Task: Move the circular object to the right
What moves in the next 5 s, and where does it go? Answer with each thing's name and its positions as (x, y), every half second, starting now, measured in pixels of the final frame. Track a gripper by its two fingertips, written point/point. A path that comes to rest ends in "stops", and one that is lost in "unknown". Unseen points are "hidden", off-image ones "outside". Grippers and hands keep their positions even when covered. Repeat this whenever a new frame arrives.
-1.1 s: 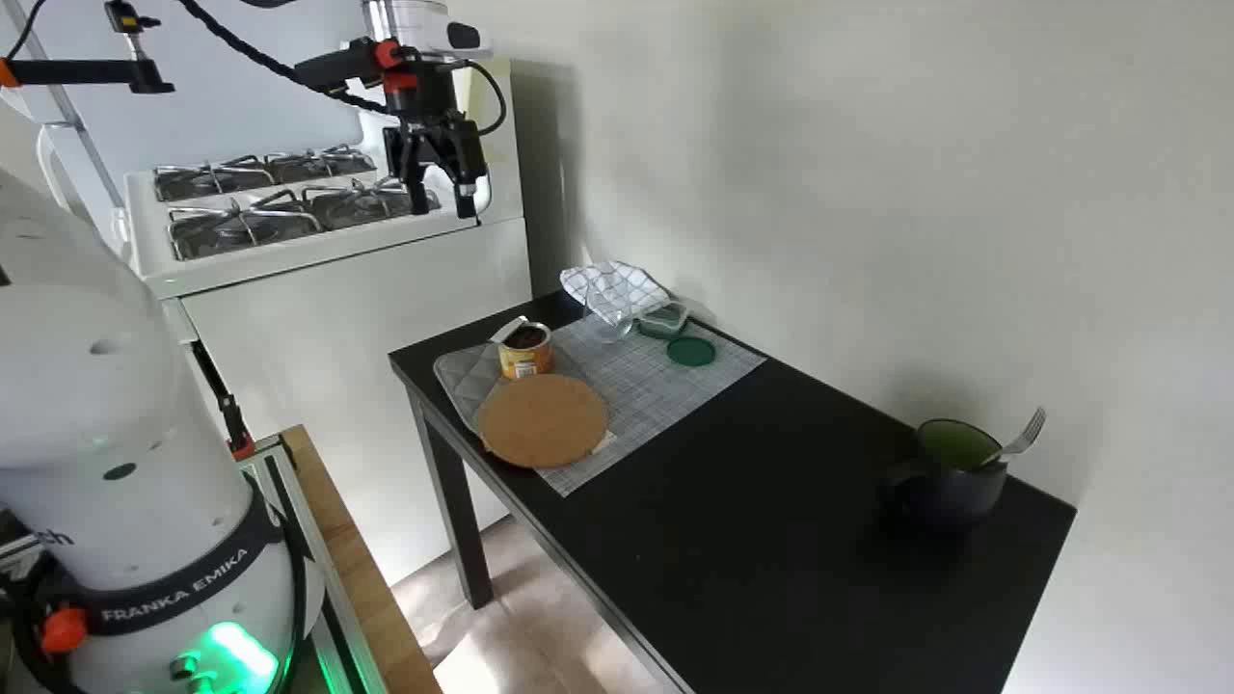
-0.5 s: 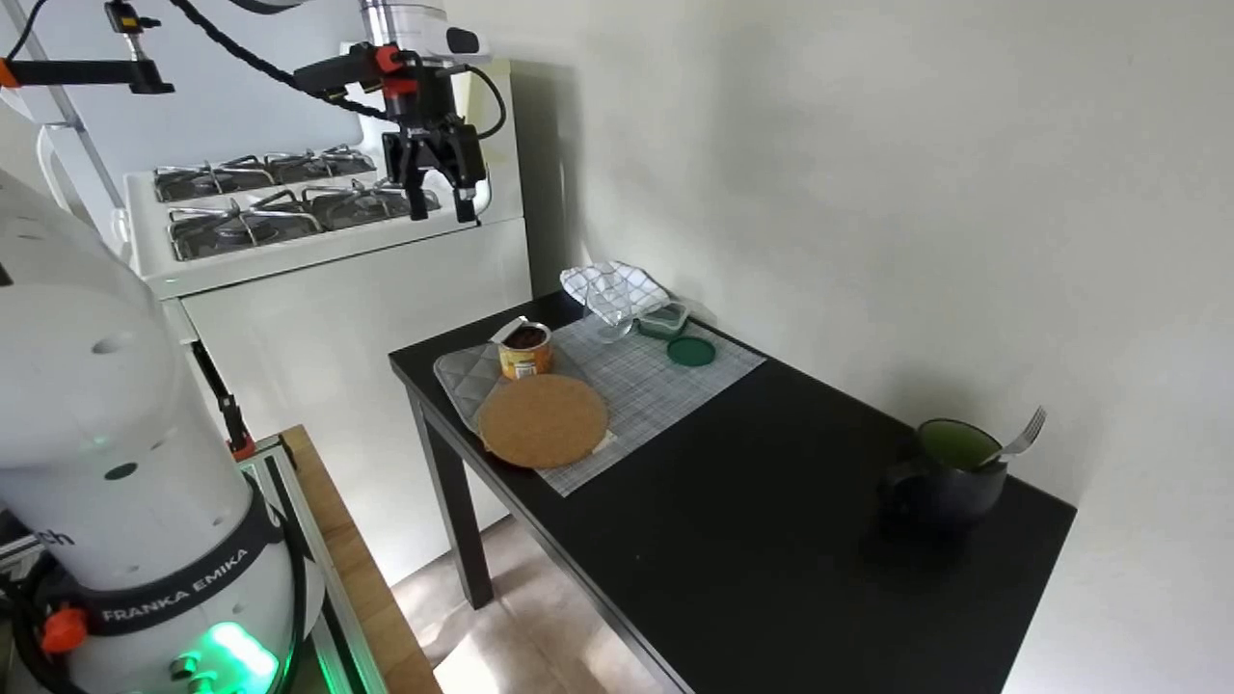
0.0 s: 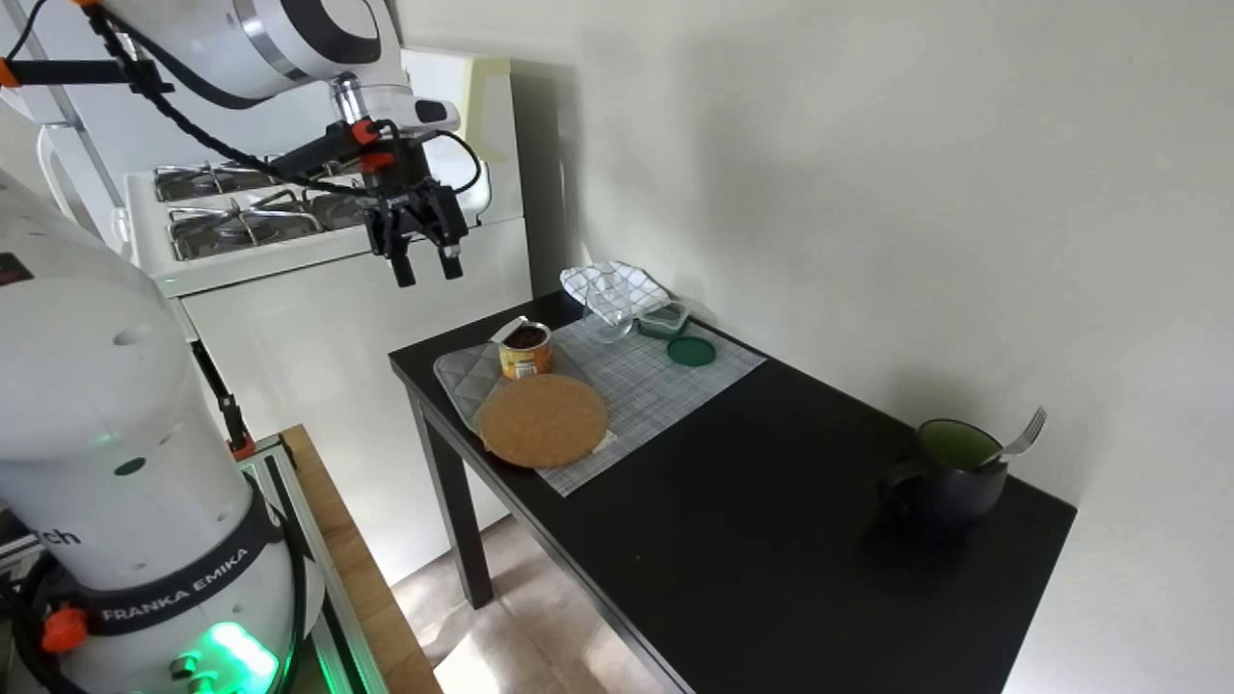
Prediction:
round cork trivet: (544, 420) (544, 420) (544, 420) (544, 420) (544, 420) (544, 420) (546, 420) (555, 420) (567, 418) (568, 418) (577, 417)
gripper: (457, 277)/(413, 285) (473, 316)/(435, 317) (481, 312)/(446, 317) (490, 339)/(460, 350) (515, 390)/(481, 392) (512, 373)/(475, 382) (512, 374)/(480, 394) (523, 386)/(495, 403) (532, 389)/(506, 405) (538, 385)/(512, 400) (543, 392)/(517, 408)

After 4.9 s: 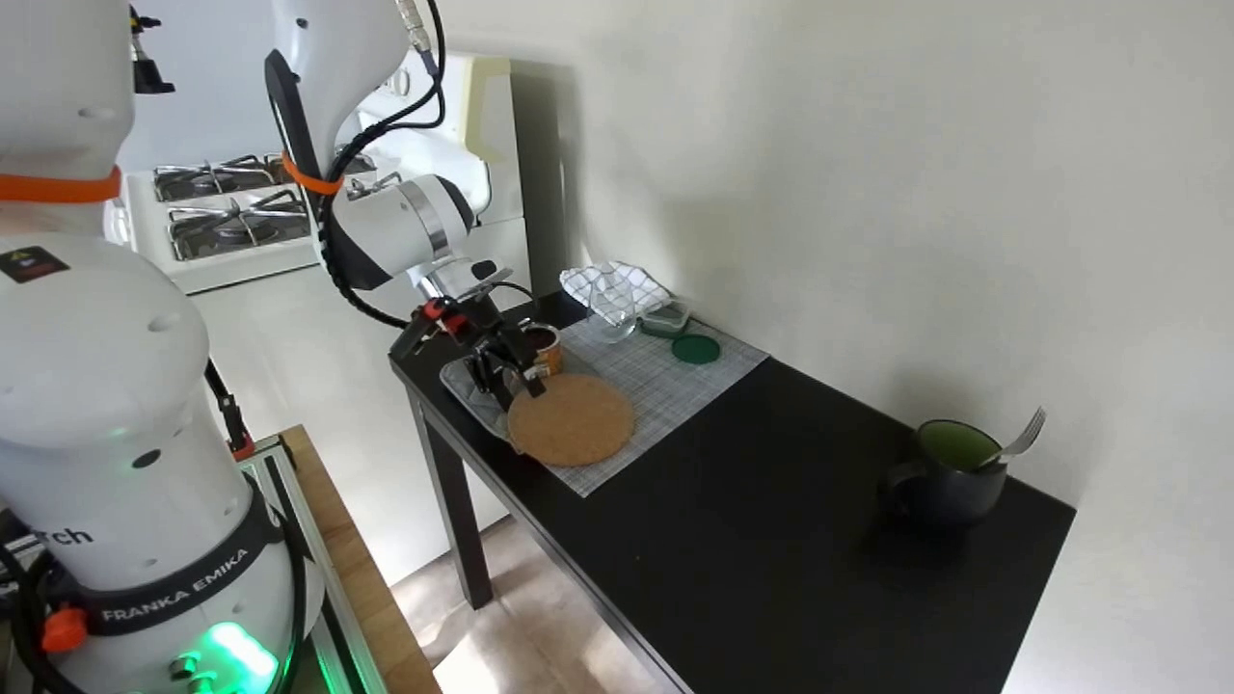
round cork trivet: (571, 418) (595, 415) (615, 404) (630, 387) (650, 439) (656, 487) (715, 503) (780, 575) (800, 589) (808, 558) (802, 562)
gripper: (542, 391)/(516, 406) (555, 391)/(537, 403) (563, 370)/(560, 373) (572, 352)/(570, 356) (588, 396)/(586, 401) (592, 428)/(589, 431) (635, 432)/(632, 438) (700, 497)/(696, 502) (725, 523)/(720, 525) (744, 490)/(737, 492) (744, 468)/(712, 474)

